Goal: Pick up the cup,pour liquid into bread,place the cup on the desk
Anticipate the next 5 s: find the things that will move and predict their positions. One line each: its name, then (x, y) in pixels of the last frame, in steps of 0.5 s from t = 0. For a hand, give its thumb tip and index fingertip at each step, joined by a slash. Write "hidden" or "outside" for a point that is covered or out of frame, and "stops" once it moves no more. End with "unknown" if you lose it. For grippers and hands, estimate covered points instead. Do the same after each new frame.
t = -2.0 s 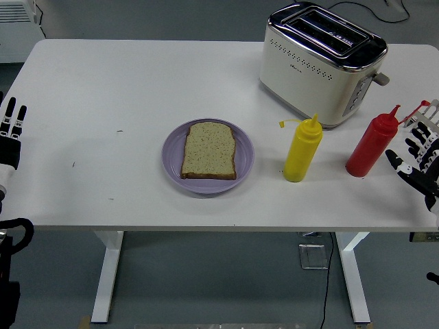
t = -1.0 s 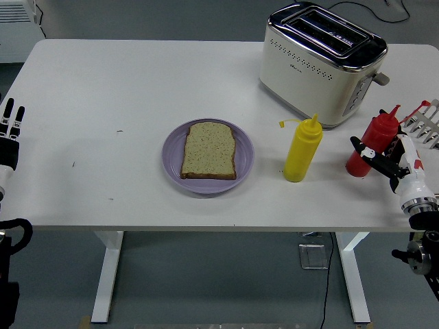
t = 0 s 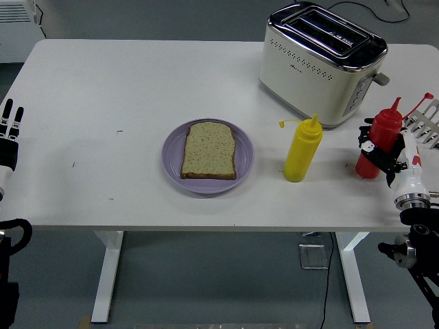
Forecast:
red squeeze bottle: (379, 141) (400, 118) (403, 88) (372, 54) (332, 37) (304, 40) (296, 43) (295, 40) (293, 44) (321, 23) (372, 18)
right robot hand: (362, 136)/(366, 121) (381, 115)/(386, 96) (379, 94)/(380, 75) (356, 70)/(359, 33) (327, 56)/(321, 14) (301, 59)/(286, 20) (291, 62)/(272, 25) (290, 60)/(270, 23) (287, 63)/(269, 27) (306, 39)/(293, 13) (345, 24)/(344, 9)

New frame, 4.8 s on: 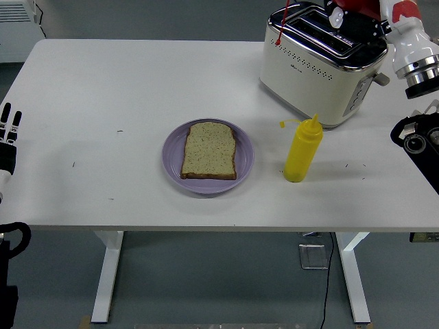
red squeeze bottle: (360, 1) (391, 42) (396, 81) (399, 117) (394, 134) (392, 145) (391, 148) (394, 149) stops
right robot hand: (331, 10)/(328, 1) (367, 45)/(367, 21) (374, 81)/(377, 60) (379, 113)/(383, 95) (377, 128)/(381, 114) (375, 138)/(378, 126) (373, 142)/(381, 121) (370, 141)/(400, 116) (375, 141)/(412, 114) (389, 147)/(427, 119) (408, 156)/(437, 129)

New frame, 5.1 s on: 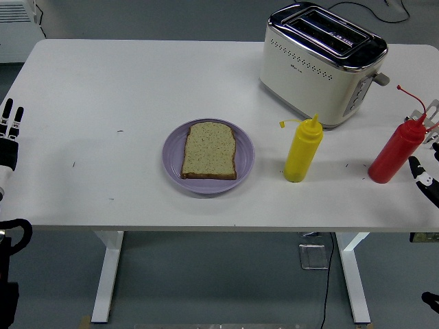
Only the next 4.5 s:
robot's right hand: (430, 146) outside outside outside outside outside outside outside outside outside

